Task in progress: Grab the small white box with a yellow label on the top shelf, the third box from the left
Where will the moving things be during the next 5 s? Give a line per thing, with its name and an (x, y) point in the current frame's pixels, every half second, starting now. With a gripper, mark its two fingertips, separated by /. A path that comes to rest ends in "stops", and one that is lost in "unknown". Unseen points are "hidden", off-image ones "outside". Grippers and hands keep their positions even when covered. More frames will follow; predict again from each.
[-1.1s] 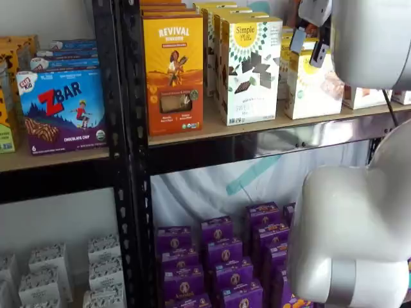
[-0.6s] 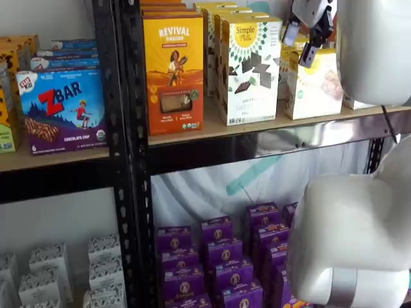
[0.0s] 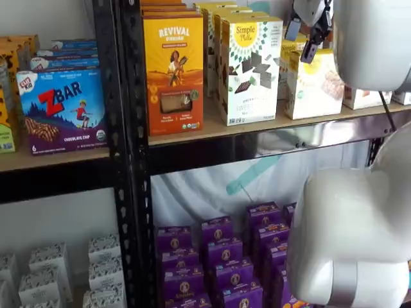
small white box with yellow label: (315, 84) (315, 84) (315, 84) (315, 84) (315, 84) (315, 84) (315, 84) (317, 85) (319, 84) (324, 84) (330, 89)
robot gripper: (305, 62)/(290, 40) (311, 65)/(294, 46) (317, 69)/(298, 51) (320, 70)/(301, 55) (318, 72)/(302, 56) (315, 74)/(302, 59) (314, 73)/(305, 62) (313, 72)/(308, 65) (315, 71)/(310, 64) (320, 71)/(314, 64) (329, 75)/(322, 68)

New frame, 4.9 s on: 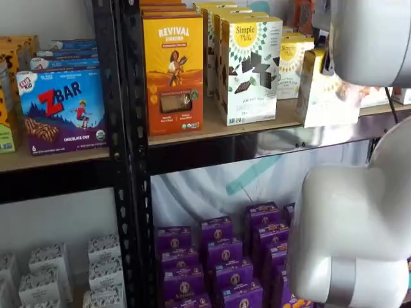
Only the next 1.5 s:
small white box with yellow label: (329, 88) (334, 94) (334, 99) (331, 108)
robot gripper: (328, 74)/(321, 67) (333, 79)/(326, 71) (333, 83)/(326, 75) (328, 93)/(321, 84)

